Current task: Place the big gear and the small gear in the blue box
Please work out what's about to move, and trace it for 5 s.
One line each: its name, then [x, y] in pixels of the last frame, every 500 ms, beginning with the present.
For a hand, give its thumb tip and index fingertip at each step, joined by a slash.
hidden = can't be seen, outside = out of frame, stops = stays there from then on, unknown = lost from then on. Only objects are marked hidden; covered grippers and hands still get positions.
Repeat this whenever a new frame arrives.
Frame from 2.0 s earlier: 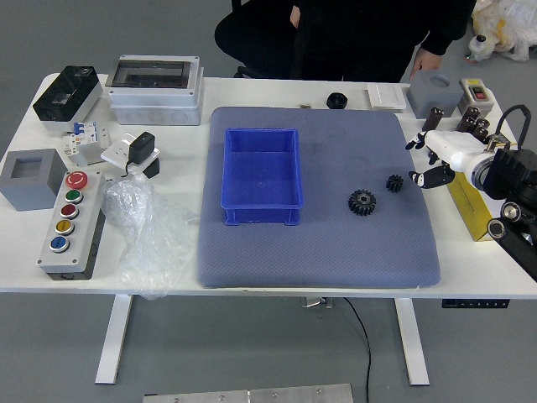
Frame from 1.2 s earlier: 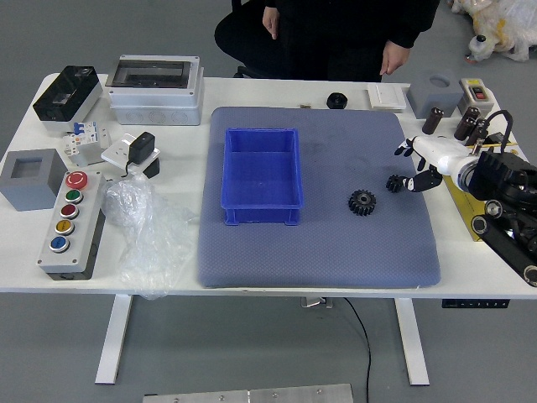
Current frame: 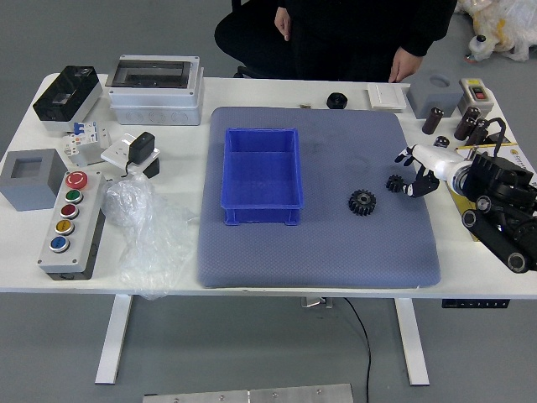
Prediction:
small black gear: [394, 183] [394, 183] [394, 183] [394, 183] [395, 184] [395, 185] [395, 180] [400, 164] [391, 136] [348, 129] [286, 141]
white robot hand: [404, 189]/[396, 161] [399, 190]/[390, 163] [397, 192]/[388, 168] [396, 194]/[388, 175] [397, 194]/[390, 177] [398, 194]/[390, 178] [397, 189]/[390, 174] [403, 173]/[396, 157] [394, 147]/[386, 129] [353, 140]/[343, 121] [291, 153]/[279, 133]

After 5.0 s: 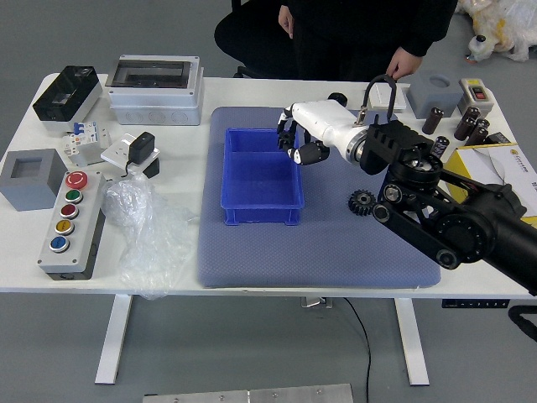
small black gear: [286, 141] [257, 160] [262, 163] [270, 191] stops
white robot hand: [291, 153]/[279, 133] [262, 171]/[250, 152] [268, 172]/[257, 153] [259, 175]/[258, 149] [303, 160]/[300, 131] [343, 182]/[342, 155] [359, 198]/[355, 174] [362, 206]/[355, 182] [362, 209]/[353, 185] [362, 211]/[352, 187] [361, 215]/[352, 191]
human hand on the left: [291, 29]/[291, 38] [289, 32]/[290, 40] [289, 34]/[289, 42] [288, 33]/[289, 41] [288, 33]/[288, 41] [288, 33]/[288, 41] [288, 33]/[289, 41] [289, 33]/[290, 41] [290, 32]/[289, 41] [291, 27]/[287, 35] [310, 25]/[306, 35]
human hand on the right: [387, 78]/[394, 80] [387, 79]/[394, 81] [387, 79]/[394, 81] [385, 79]/[393, 81] [385, 79]/[393, 81] [386, 79]/[393, 81] [387, 80]/[394, 81] [389, 80]/[396, 82] [395, 79]/[404, 81] [379, 65]/[385, 69] [329, 40]/[328, 50]

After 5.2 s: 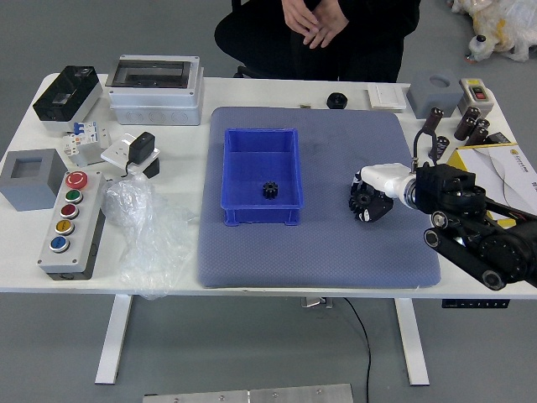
small black gear: [270, 191] [270, 191] [270, 191] [270, 191] [270, 191] [270, 191] [270, 191] [266, 196] [266, 202] stops
big black gear: [362, 202] [359, 201] [368, 185] [369, 154] [321, 144] [284, 146] [279, 148] [280, 166] [277, 179] stops
white robot hand: [361, 216]/[352, 192] [356, 211]/[352, 190] [364, 195]/[362, 172] [367, 165]/[362, 141] [319, 157]/[312, 131] [282, 157]/[276, 133] [275, 157]/[271, 135] [277, 160]/[276, 138] [289, 159]/[289, 130] [343, 153]/[348, 126] [404, 118]/[410, 95]
human hand on the left: [318, 24]/[314, 34] [336, 28]/[321, 37] [341, 34]/[326, 38] [344, 10]/[337, 35] [352, 10]/[354, 23] [349, 5]/[350, 14] [332, 1]/[331, 9] [325, 1]/[323, 8] [325, 3]/[320, 10] [277, 12]/[267, 24] [273, 47]/[263, 60]
human hand on the right: [309, 30]/[305, 43] [304, 22]/[295, 33] [307, 23]/[301, 35] [312, 25]/[307, 37] [340, 15]/[337, 23] outside outside outside outside [348, 20]/[353, 43] [375, 40]/[378, 54]

